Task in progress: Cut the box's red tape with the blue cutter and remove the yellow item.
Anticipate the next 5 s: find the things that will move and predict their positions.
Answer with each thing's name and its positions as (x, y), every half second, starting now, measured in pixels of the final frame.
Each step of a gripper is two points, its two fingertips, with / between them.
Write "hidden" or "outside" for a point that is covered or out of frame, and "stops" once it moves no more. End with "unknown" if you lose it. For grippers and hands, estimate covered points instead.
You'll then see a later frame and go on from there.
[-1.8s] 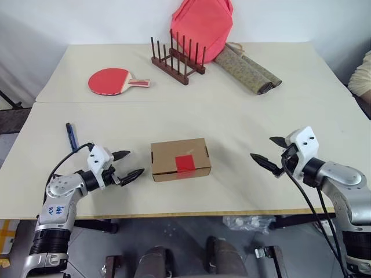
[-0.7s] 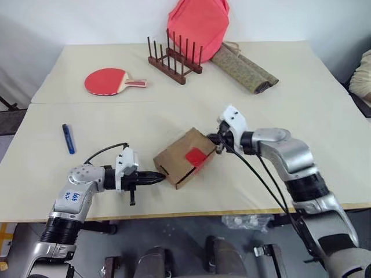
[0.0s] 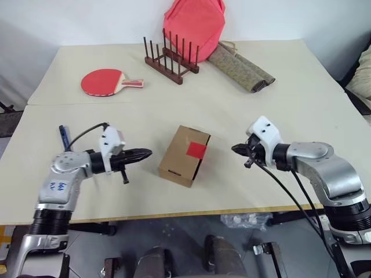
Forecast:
cardboard box with red tape: (185, 156) (188, 156) (194, 153) (201, 152) (204, 154) (205, 159) (206, 163) (206, 164) (209, 164) (209, 164) (206, 164)
blue cutter: (66, 140) (68, 139) (69, 138) (73, 137) (76, 136) (75, 136) (74, 136) hidden hidden hidden hidden
left gripper: (152, 153)/(151, 151) (173, 169)/(172, 167) (192, 175)/(190, 173) (174, 147)/(172, 145) (161, 131)/(160, 128) (169, 134)/(167, 132) (176, 137)/(175, 135) (146, 108)/(138, 101) (103, 110)/(75, 109) (90, 128)/(63, 134) (83, 134)/(64, 138)
right gripper: (231, 149)/(232, 147) (219, 135)/(221, 133) (233, 129)/(234, 127) (245, 149)/(246, 147) (246, 164)/(247, 162) (244, 170)/(245, 168) (243, 175)/(244, 173) (252, 143)/(260, 131) (219, 132)/(228, 107) (213, 132)/(219, 106) (213, 133)/(219, 107)

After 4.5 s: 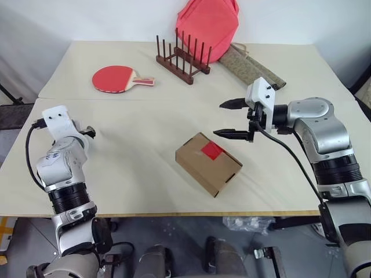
cardboard box with red tape: (209, 164) (206, 164) (202, 164) (200, 164) (200, 164) (199, 164) stops
blue cutter: hidden hidden hidden (74, 144) (113, 165) (133, 181) (141, 195) (142, 197) stops
left gripper: (90, 128)/(63, 134) (83, 134)/(64, 138) (75, 140)/(65, 142) (77, 149)/(72, 149) (111, 171)/(108, 168) (128, 186)/(127, 182) (136, 197)/(135, 193) (137, 200)/(137, 195) stops
right gripper: (213, 132)/(219, 106) (213, 133)/(219, 107) (214, 133)/(219, 107) (212, 134)/(217, 108) (202, 139)/(204, 110) (181, 160)/(182, 137) (153, 190)/(152, 182) (155, 196)/(154, 192) (152, 198)/(150, 195) stops

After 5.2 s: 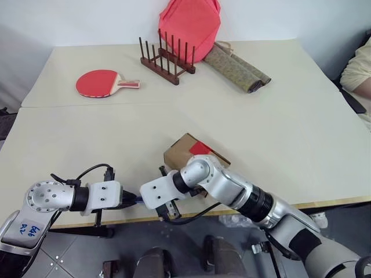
blue cutter: (143, 200) (143, 197) (133, 175) (144, 154) (162, 141) (171, 133) (176, 127) (181, 122) (192, 106) (216, 106) (219, 123)
left gripper: (138, 202)/(137, 197) (138, 200)/(137, 195) (129, 179)/(127, 174) (141, 158)/(139, 153) (159, 145)/(157, 140) (166, 139)/(161, 132) (161, 138)/(151, 126) (156, 137)/(141, 119) (157, 157)/(141, 138) (188, 153)/(185, 147) (188, 152)/(187, 150)
right gripper: (145, 199)/(144, 196) (138, 197)/(137, 195) (167, 155)/(167, 147) (168, 142)/(169, 133) (166, 138)/(165, 133) (166, 135)/(165, 132) (173, 130)/(171, 127) (179, 124)/(178, 122) (192, 109)/(191, 105) (216, 109)/(215, 105) (217, 126)/(216, 123)

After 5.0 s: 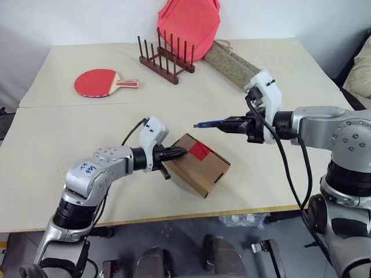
blue cutter: (219, 123) (215, 130) (219, 137) (224, 140) (229, 142) (231, 143) (244, 153) (242, 136) (267, 137) (270, 148) (269, 151)
right gripper: (217, 126)/(216, 123) (212, 133)/(212, 130) (214, 141)/(214, 137) (221, 144)/(221, 140) (228, 147)/(228, 143) (231, 148)/(231, 144) (243, 158)/(243, 154) (245, 140)/(245, 136) (268, 143)/(270, 140) (274, 145)/(293, 140) (246, 143)/(262, 128)

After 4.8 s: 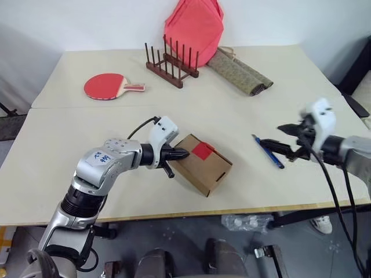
cardboard box with red tape: (199, 165) (201, 165) (202, 166) (198, 168) (194, 170) (193, 170) (192, 170) (195, 171) stops
left gripper: (190, 154)/(188, 152) (185, 152)/(184, 150) (179, 158)/(178, 157) (177, 160)/(176, 159) (182, 154)/(181, 153) (188, 151)/(187, 150) (193, 155)/(192, 153) stops
right gripper: (259, 142)/(277, 127) (226, 144)/(239, 129) (219, 149)/(225, 142) (215, 154)/(216, 152) (219, 150)/(220, 148) (221, 144)/(228, 139) (213, 155)/(231, 144) (221, 160)/(239, 150) (229, 164)/(246, 156) (224, 165)/(233, 162) (215, 166)/(220, 164)

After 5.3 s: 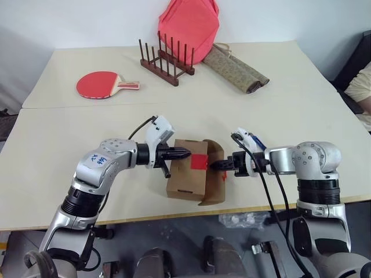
cardboard box with red tape: (194, 171) (208, 162) (215, 158) (213, 159) (211, 159) (212, 157) (217, 161) (219, 159) (217, 155) (214, 151) (218, 158)
blue cutter: (263, 149) (267, 151) (269, 152) (272, 153) (274, 153) (274, 153) (277, 154) stops
left gripper: (191, 153)/(190, 152) (193, 151)/(192, 150) (195, 147)/(194, 146) (195, 140)/(194, 137) (192, 139)/(191, 137) (180, 165)/(179, 163) (168, 170)/(167, 168) (169, 150)/(168, 149) (175, 150)/(174, 148) (181, 149)/(180, 147) (179, 163)/(178, 160)
right gripper: (209, 166)/(212, 164) (220, 152)/(222, 149) (227, 142)/(229, 139) (224, 138)/(226, 136) (223, 134)/(225, 133) (230, 132)/(232, 130) (241, 139)/(243, 137) (237, 136)/(239, 134) (239, 131)/(240, 129) (240, 126)/(242, 124) (243, 139)/(245, 137)

